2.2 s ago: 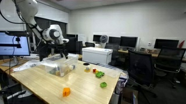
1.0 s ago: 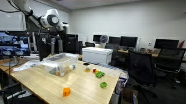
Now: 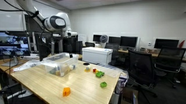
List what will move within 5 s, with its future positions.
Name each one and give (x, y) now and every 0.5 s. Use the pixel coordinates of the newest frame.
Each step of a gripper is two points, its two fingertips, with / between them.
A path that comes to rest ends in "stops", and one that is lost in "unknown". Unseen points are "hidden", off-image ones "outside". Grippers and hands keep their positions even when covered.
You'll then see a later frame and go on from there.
orange toy block: (66, 92) (66, 92) (66, 92) (66, 92) (66, 92) (68, 89) (71, 79) (75, 63) (73, 53) (67, 57) (66, 65)
gripper: (72, 58)/(71, 56) (67, 73)/(69, 70) (60, 85)/(64, 81) (62, 94)/(67, 87) (65, 94)/(69, 88) (67, 93)/(69, 90) (70, 83)/(72, 81) (76, 64)/(77, 62) (75, 53)/(75, 52) (66, 54)/(64, 54) (66, 61)/(63, 60)

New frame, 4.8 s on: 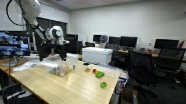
orange toy block: (66, 64) (67, 67) (69, 69) stops
gripper: (65, 60)/(63, 59) (67, 56)/(64, 55) (75, 48)/(73, 48) (84, 54)/(83, 52) (92, 61)/(94, 57) (100, 68)/(102, 63) (104, 73)/(105, 68) (107, 78)/(109, 74) (107, 78)/(108, 74) (103, 79)/(103, 76) (103, 86)/(103, 82)

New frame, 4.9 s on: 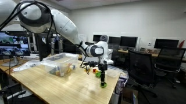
green toy block: (103, 85) (103, 85) (105, 79) (107, 73) (108, 63) (99, 54) (88, 47) (78, 50) (73, 53) (71, 54) (70, 57)
gripper: (103, 86)/(103, 82) (105, 87)/(105, 84) (105, 86)/(105, 84) (109, 78)/(109, 77) (111, 62)/(111, 61) (100, 52)/(99, 51) (90, 44)/(88, 44) (80, 49)/(77, 49) (76, 53)/(73, 53) (74, 53)/(71, 53) (72, 58)/(69, 58)

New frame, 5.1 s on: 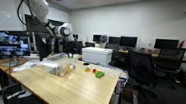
green toy block: (70, 58) (70, 58) (70, 61) (70, 65) hidden hidden hidden hidden hidden hidden hidden
gripper: (72, 58)/(69, 58) (72, 58)/(69, 58) (73, 57)/(68, 57) (75, 57)/(67, 57) (77, 53)/(70, 53) (90, 54)/(84, 52) (95, 60)/(91, 58) (99, 69)/(96, 66) (100, 74)/(97, 70) (98, 73)/(94, 70) (101, 74)/(98, 70)

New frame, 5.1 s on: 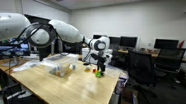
green toy car: (100, 74) (100, 74) (100, 74) (100, 74) (100, 75) (100, 75) (100, 75) (100, 75) (100, 75) (103, 76) (103, 76)
gripper: (101, 75)/(98, 71) (100, 75)/(97, 71) (101, 73)/(98, 70) (102, 76)/(99, 72) (102, 76)/(98, 72) (101, 71)/(97, 68) (101, 71)/(97, 68) (98, 70)/(93, 67) (97, 73)/(92, 69) (100, 74)/(95, 70) (99, 68)/(95, 64)

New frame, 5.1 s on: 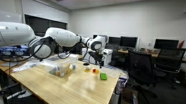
gripper: (100, 68)/(96, 64) (104, 71)/(102, 66) (104, 74)/(104, 70) (103, 75)/(105, 71) (102, 79)/(105, 75) (106, 74)/(105, 70) (108, 73)/(102, 69) (103, 70)/(95, 69) (111, 70)/(101, 72) (112, 72)/(103, 74) (112, 69)/(103, 71)

